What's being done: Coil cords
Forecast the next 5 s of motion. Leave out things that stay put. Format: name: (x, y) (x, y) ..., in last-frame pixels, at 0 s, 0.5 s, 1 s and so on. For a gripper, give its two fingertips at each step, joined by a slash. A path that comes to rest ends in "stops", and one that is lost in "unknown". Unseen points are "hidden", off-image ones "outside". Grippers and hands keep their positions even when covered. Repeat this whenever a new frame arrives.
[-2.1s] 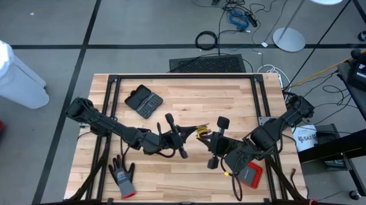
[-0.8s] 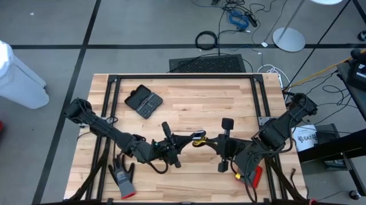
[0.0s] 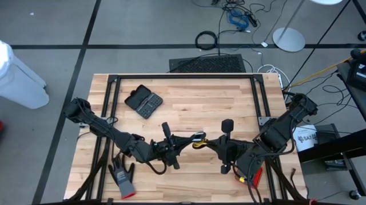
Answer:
black spool of yellow cord: (199, 141) (197, 143) (198, 148) (196, 158) (197, 157) (196, 152) (196, 151) (196, 151) (196, 153) (190, 157) (190, 157)
robot's left gripper: (193, 141)/(193, 141) (191, 144)/(191, 144) (192, 150)/(192, 150) (191, 155)/(191, 155) (192, 154)/(192, 154) (191, 150)/(191, 150) (191, 149)/(191, 149) (191, 149)/(191, 149) (190, 151)/(190, 151) (185, 154)/(185, 154) (184, 155)/(184, 155)
robot's right gripper: (205, 143)/(205, 143) (206, 145)/(206, 145) (208, 150)/(208, 150) (208, 150)/(208, 147) (208, 151)/(208, 148) (208, 153)/(208, 149) (212, 158)/(211, 149) (209, 156)/(208, 150) (209, 150)/(209, 150) (212, 148)/(212, 148) (213, 147)/(213, 147)

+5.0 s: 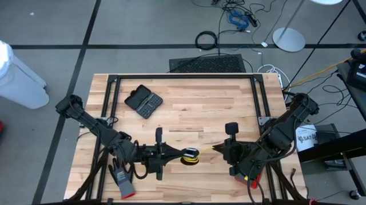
black spool of yellow cord: (190, 157) (186, 160) (186, 170) (186, 171) (186, 174) (185, 178) (186, 175) (187, 171) (188, 167) (189, 163) (189, 162)
robot's left gripper: (184, 155)/(184, 155) (181, 158)/(181, 158) (180, 166)/(180, 166) (181, 166)/(181, 166) (181, 169)/(181, 169) (180, 173)/(180, 173) (180, 171)/(180, 171) (182, 166)/(182, 166) (183, 161)/(183, 161) stops
robot's right gripper: (213, 147)/(213, 147) (215, 146)/(215, 146) (209, 152)/(209, 152) (197, 152)/(197, 152) (192, 156)/(192, 156) (188, 163)/(187, 162) (190, 168)/(189, 164) (193, 164)/(192, 158) (202, 162)/(202, 156) (193, 171)/(192, 155) (187, 169)/(186, 154)

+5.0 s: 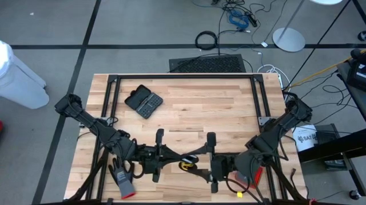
black spool of yellow cord: (189, 162) (191, 159) (192, 157) (192, 156) (192, 155) (192, 155) (192, 155) (193, 154) (193, 154) (194, 145) (193, 140)
robot's left gripper: (184, 159)/(184, 159) (185, 156)/(185, 156) (187, 155)/(187, 155) (187, 152)/(187, 152) (187, 152)/(187, 152) (187, 152)/(187, 152) (187, 151)/(187, 151) (187, 150)/(187, 150) (187, 141)/(187, 150) (174, 153)/(175, 165) (177, 159)/(181, 168)
robot's right gripper: (187, 169)/(186, 154) (184, 167)/(184, 152) (182, 159)/(183, 146) (184, 154)/(184, 149) (189, 156)/(189, 151) (189, 156)/(189, 149) (188, 155)/(188, 149) (187, 151)/(187, 150) (187, 150)/(187, 150) (191, 142)/(191, 142) (192, 136)/(192, 136)

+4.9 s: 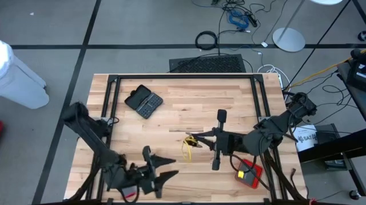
black spool of yellow cord: (193, 140) (193, 140) (193, 140) (194, 140) (193, 140) (193, 141) (193, 144) (193, 146) (195, 147) stops
robot's left gripper: (176, 161)/(179, 171) (186, 157)/(190, 164) (194, 152)/(194, 152) (197, 146)/(198, 146) (205, 145)/(205, 146) (204, 144)/(208, 150) (197, 149)/(201, 154) (193, 151)/(196, 156) (191, 157)/(194, 162) (181, 154)/(188, 164) (172, 169)/(178, 178)
robot's right gripper: (192, 136)/(192, 136) (192, 136)/(192, 136) (192, 136)/(192, 136) (192, 136)/(192, 136) (191, 138)/(191, 138) (191, 138)/(191, 138) (191, 140)/(191, 140) (193, 142)/(193, 142) stops

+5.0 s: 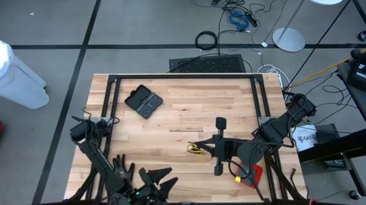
black spool of yellow cord: (197, 148) (197, 151) (200, 160) (201, 162) (202, 163) (203, 164) (203, 163) (202, 163) (201, 161) (198, 164) (192, 176)
robot's left gripper: (172, 169)/(178, 178) (176, 160)/(182, 169) (179, 159)/(188, 174) (195, 166)/(200, 184) (199, 166)/(203, 180) (199, 167)/(201, 175) (200, 170)/(200, 171) (200, 171)/(200, 171) (199, 169)/(199, 169) (196, 168)/(196, 168) (186, 189)/(186, 189)
robot's right gripper: (195, 143)/(195, 143) (194, 146)/(194, 146) (198, 156)/(198, 156) (199, 159)/(199, 159) (201, 161)/(201, 161) (201, 161)/(201, 161) (202, 161)/(202, 161) (202, 164)/(202, 163) (202, 165)/(202, 159) (217, 172)/(216, 165) (222, 189)/(220, 180)

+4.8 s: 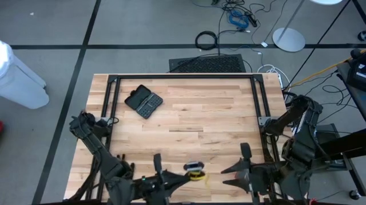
black spool of yellow cord: (194, 170) (188, 186) (183, 187) (175, 196) (173, 200) (173, 201) (173, 201) hidden hidden hidden hidden
robot's left gripper: (191, 178)/(191, 178) (183, 193)/(183, 193) (178, 195)/(178, 195) outside outside outside outside outside outside outside outside
robot's right gripper: (222, 180)/(220, 173) (214, 202)/(211, 191) outside (195, 203)/(195, 193) (188, 200)/(187, 191) (188, 202)/(188, 198) (188, 200)/(188, 200) (189, 196)/(189, 196) (189, 189)/(189, 189) (186, 178)/(186, 178) (184, 179)/(184, 179)

